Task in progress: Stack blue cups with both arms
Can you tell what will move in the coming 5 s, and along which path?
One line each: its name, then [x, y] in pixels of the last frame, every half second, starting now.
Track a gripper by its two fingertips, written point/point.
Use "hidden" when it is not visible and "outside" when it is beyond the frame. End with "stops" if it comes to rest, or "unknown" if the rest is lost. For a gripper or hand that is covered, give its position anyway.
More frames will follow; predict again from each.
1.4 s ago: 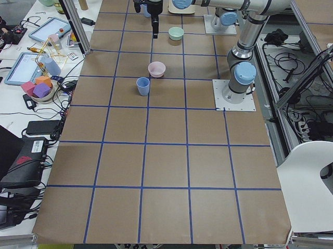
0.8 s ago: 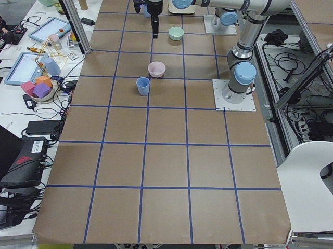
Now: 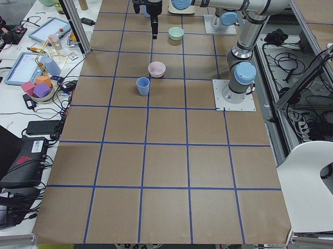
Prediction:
blue plastic cup: [143, 86] [143, 86] [143, 86] [142, 83] [139, 77] [136, 71] [130, 59] [125, 48] [122, 43] stops
blue plastic cup: [147, 9] [147, 9] [147, 9] [147, 9] [147, 9] [147, 9] [147, 9] [147, 9] [146, 8] [145, 5] [143, 3]
right gripper: [155, 39]/[155, 34] [148, 57]/[149, 52] [142, 75]/[143, 70] [138, 80]/[139, 75] [137, 72]/[137, 69] [135, 65]/[135, 63] [129, 54]/[129, 51] [124, 43]/[124, 40] [122, 38]/[122, 36] stops

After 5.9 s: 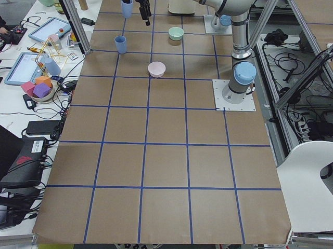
blue plastic cup: [127, 8] [119, 18] [119, 23] [119, 28] [119, 32] [119, 36] [120, 39] stops
left gripper: [127, 3]/[130, 2] [120, 13]/[122, 12] [120, 18]/[122, 17] [120, 23]/[122, 21] [121, 26]/[123, 25] [119, 26]/[124, 22] [118, 23]/[125, 18] [122, 11]/[126, 5] outside outside outside
right gripper: [148, 25]/[150, 17] [150, 36]/[151, 29] [151, 38]/[152, 31] [153, 39]/[153, 33] stops

